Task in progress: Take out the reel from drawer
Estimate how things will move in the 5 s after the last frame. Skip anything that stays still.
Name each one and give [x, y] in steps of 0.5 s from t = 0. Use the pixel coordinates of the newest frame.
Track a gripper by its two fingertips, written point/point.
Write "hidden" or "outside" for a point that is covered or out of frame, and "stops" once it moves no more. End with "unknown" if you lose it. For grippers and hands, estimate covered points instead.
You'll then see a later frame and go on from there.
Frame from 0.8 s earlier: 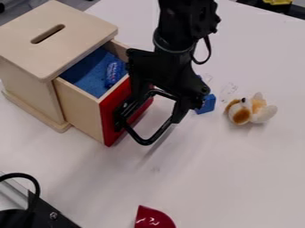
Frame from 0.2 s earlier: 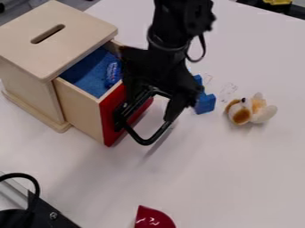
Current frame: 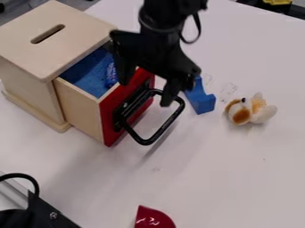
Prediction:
blue thread reel: [113, 73] [113, 73] [113, 73] [113, 73] [113, 73] [112, 74] [110, 73] [108, 68] [146, 85] [194, 109] [221, 133]
black robot gripper: [124, 85]/[164, 106] [92, 66]/[139, 73] [85, 72]/[130, 66] [90, 79]/[131, 68] [91, 88]/[130, 77] [93, 96]/[127, 85] [97, 95]/[122, 87] [98, 87]/[120, 81] [135, 104]/[158, 101] [182, 127]/[206, 127] [208, 150]/[233, 153]

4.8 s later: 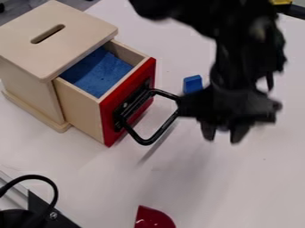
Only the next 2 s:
blue thread reel: [223, 123] [219, 149] [217, 164] stops
black robot gripper: [209, 140]/[234, 143] [206, 165]/[230, 168] [200, 173]/[226, 177] [188, 158]/[225, 162] [177, 143]/[224, 146]

